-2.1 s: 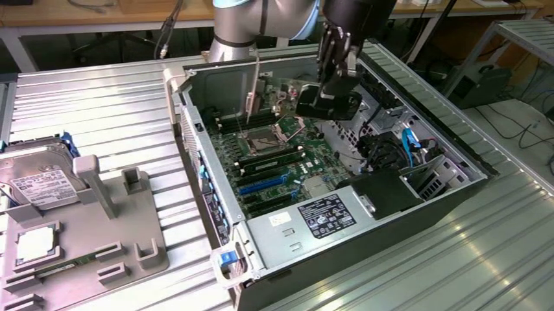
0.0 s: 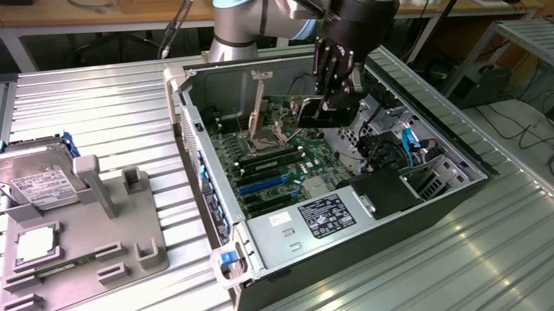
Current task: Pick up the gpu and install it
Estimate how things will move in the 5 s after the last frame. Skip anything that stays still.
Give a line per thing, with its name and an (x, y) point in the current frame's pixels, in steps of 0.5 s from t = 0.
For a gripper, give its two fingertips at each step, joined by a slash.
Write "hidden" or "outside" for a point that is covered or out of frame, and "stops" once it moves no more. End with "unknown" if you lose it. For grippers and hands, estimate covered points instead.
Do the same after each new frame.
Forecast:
graphics card with metal bracket: (303, 111) (303, 115) (302, 117) (302, 118) (301, 118) (300, 119) (300, 120) (299, 122) (299, 125) (298, 128) (297, 130)
gripper: (318, 110)/(322, 118) (318, 113)/(321, 121) (317, 114)/(320, 122) (316, 115)/(320, 123) (315, 115)/(318, 122) (314, 114)/(318, 122) (313, 116)/(317, 123) (312, 118)/(316, 125) (311, 120)/(316, 128) stops

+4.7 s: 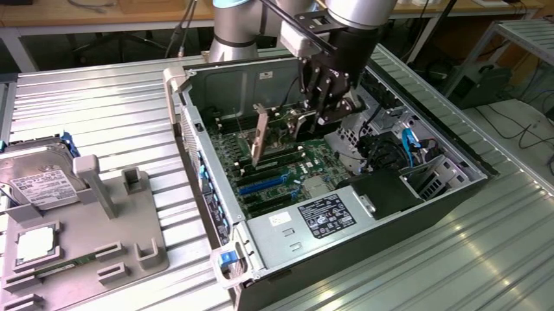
graphics card with metal bracket: (298, 129) (296, 130) (294, 131) (292, 133) (290, 136) (287, 139) (284, 142) (280, 146) (278, 149) (277, 152) (275, 155)
gripper: (310, 122)/(315, 129) (308, 124)/(314, 131) (307, 126)/(312, 133) (304, 129)/(309, 136) (303, 131)/(307, 138) (301, 132)/(306, 140) (297, 135)/(302, 142) (293, 138)/(297, 145) (291, 141)/(296, 148) (290, 143)/(294, 151) (286, 146)/(290, 154)

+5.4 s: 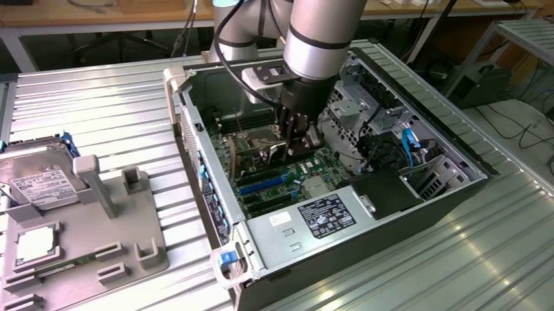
graphics card with metal bracket: (273, 158) (270, 162) (268, 165) (266, 168) (265, 170) stops
gripper: (284, 149)/(289, 157) (280, 153)/(284, 161) (279, 157)/(283, 164) (276, 160)/(280, 167) (276, 162)/(279, 169) (275, 162)/(279, 170) (275, 164)/(279, 171) stops

